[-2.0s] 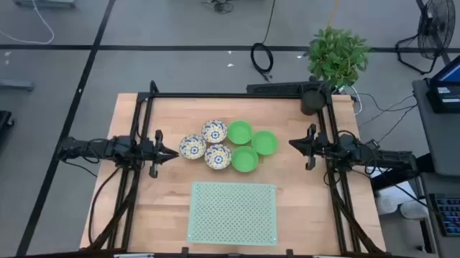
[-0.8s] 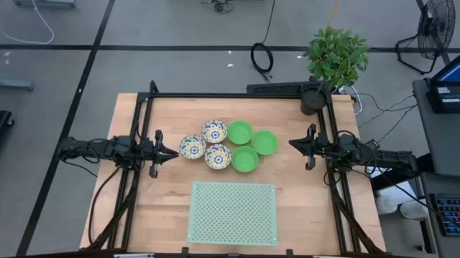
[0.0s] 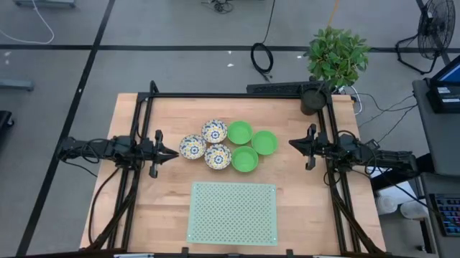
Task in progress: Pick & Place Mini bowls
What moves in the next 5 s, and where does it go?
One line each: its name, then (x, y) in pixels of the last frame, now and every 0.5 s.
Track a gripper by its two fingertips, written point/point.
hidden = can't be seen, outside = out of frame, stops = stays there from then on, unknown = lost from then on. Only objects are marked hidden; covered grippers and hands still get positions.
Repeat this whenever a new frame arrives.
robot's right gripper: (289, 143)/(289, 143) (289, 143)/(289, 143) (289, 143)/(289, 143) (289, 143)/(289, 143) (289, 143)/(289, 143) (289, 143)/(289, 143) (289, 141)/(289, 141) (296, 126)/(296, 126) (284, 129)/(289, 125) (275, 138)/(281, 132) (273, 139)/(278, 133)

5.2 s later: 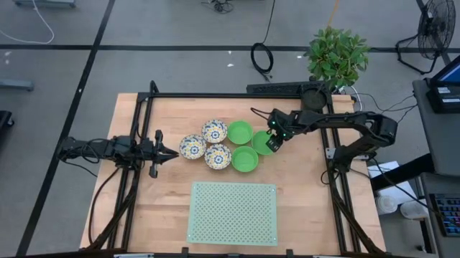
green plastic bowl: (264, 143) (264, 139) (263, 136) (260, 153) (257, 175) (254, 196) (257, 205) (260, 211) stops
robot's right gripper: (273, 138)/(278, 134) (276, 135)/(276, 135) (271, 124)/(271, 124) (259, 129)/(259, 129) (242, 161)/(242, 161) (257, 181)/(257, 181) (266, 196)/(266, 196) (265, 196)/(265, 196) (263, 195)/(265, 192) (256, 166)/(257, 160) (245, 126)/(249, 117)

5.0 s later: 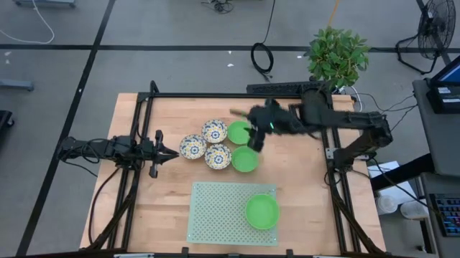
green plastic bowl: (240, 133) (240, 133) (240, 133) (241, 133) (243, 134) (245, 133) (247, 138) (257, 174) (265, 209) (263, 212) (262, 212)
robot's right gripper: (245, 126)/(249, 117) (251, 108)/(256, 101) (248, 121)/(253, 114) (249, 127)/(253, 120) (251, 127)/(253, 123) (252, 123)/(252, 123) (252, 115)/(252, 115) (256, 151)/(256, 151) (263, 192)/(263, 192) (263, 193)/(263, 193) (264, 198)/(264, 196)

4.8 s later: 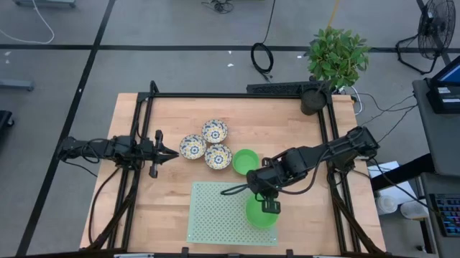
green plastic bowl: (246, 162) (246, 162) (246, 162) (246, 162) (246, 162) (248, 162) (255, 158) (259, 156) stops
robot's right gripper: (262, 193)/(262, 193) (261, 198)/(261, 194) (254, 163)/(254, 157) (251, 151)/(252, 140) (252, 156)/(253, 146) (253, 159)/(254, 149) (261, 147)/(264, 137) (264, 150)/(267, 141) (264, 150)/(267, 142) (259, 147)/(262, 141) (262, 150)/(265, 144)

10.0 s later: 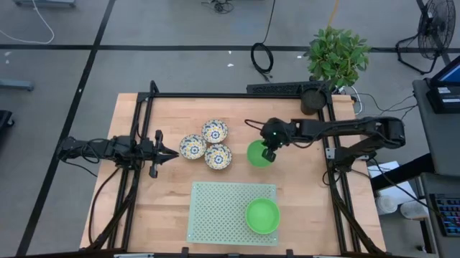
green plastic bowl: (260, 153) (261, 150) (261, 147) (260, 153) (264, 168) (270, 186) (260, 206) (246, 209) (245, 200) (249, 205) (255, 209)
robot's right gripper: (262, 141)/(262, 141) (262, 137)/(262, 137) (263, 133)/(263, 133) (257, 139)/(257, 139) (256, 147)/(256, 147) (257, 166)/(257, 166) (258, 192)/(258, 192) (239, 188)/(239, 188) (238, 178)/(238, 178) (247, 186)/(247, 186) (258, 193)/(258, 193)

